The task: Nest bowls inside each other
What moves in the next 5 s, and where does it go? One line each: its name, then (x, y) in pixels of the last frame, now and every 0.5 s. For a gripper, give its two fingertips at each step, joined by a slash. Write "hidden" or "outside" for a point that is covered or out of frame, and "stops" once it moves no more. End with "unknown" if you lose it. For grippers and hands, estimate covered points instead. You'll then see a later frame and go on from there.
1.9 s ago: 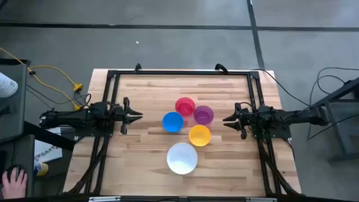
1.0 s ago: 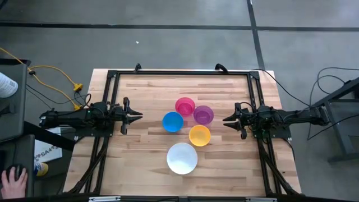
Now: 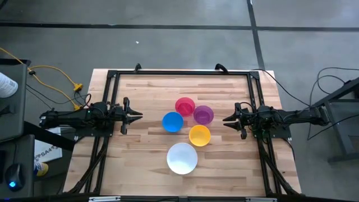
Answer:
robot's left gripper: (143, 114)/(143, 116) (143, 114)/(143, 116) (143, 114)/(143, 116) (143, 114)/(143, 116) (143, 114)/(143, 116) (142, 114)/(142, 116) (141, 108)/(141, 111) (151, 109)/(151, 111) (161, 119)/(161, 121) (160, 123)/(160, 125) (164, 130)/(163, 131)

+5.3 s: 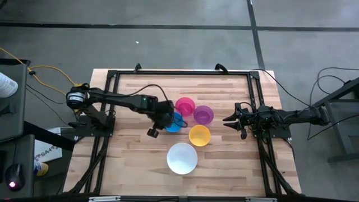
robot's left gripper: (168, 124)/(167, 126) (169, 109)/(170, 111) (169, 113)/(169, 115) (171, 109)/(171, 111) (170, 113)/(170, 115) (172, 111)/(172, 113) (171, 111)/(172, 113) (171, 112)/(171, 113) (167, 114)/(168, 116) stops

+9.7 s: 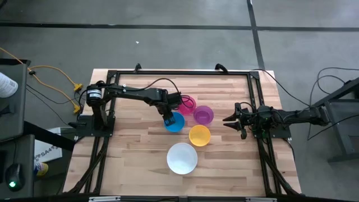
blue bowl: (174, 122) (174, 122) (172, 123) (172, 123) (174, 120) (177, 131) (177, 148) (178, 155) (180, 156) (180, 157) (181, 159)
robot's left gripper: (169, 112)/(170, 116) (169, 112)/(170, 115) (169, 114)/(169, 114) (169, 114)/(169, 114) (171, 110)/(171, 110) (175, 120)/(175, 120) (177, 137)/(177, 137) (177, 142)/(177, 142) (179, 144)/(179, 144) (181, 145)/(181, 145) (181, 146)/(181, 147)

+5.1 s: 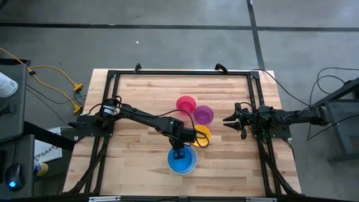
robot's left gripper: (181, 146)/(181, 147) (182, 146)/(183, 147) (186, 137)/(186, 139) (186, 119)/(187, 120) (190, 108)/(190, 109) (182, 102)/(183, 103) (181, 100)/(182, 101) (178, 103)/(179, 104) (178, 105)/(180, 106) (177, 100)/(180, 102) (176, 100)/(180, 102)

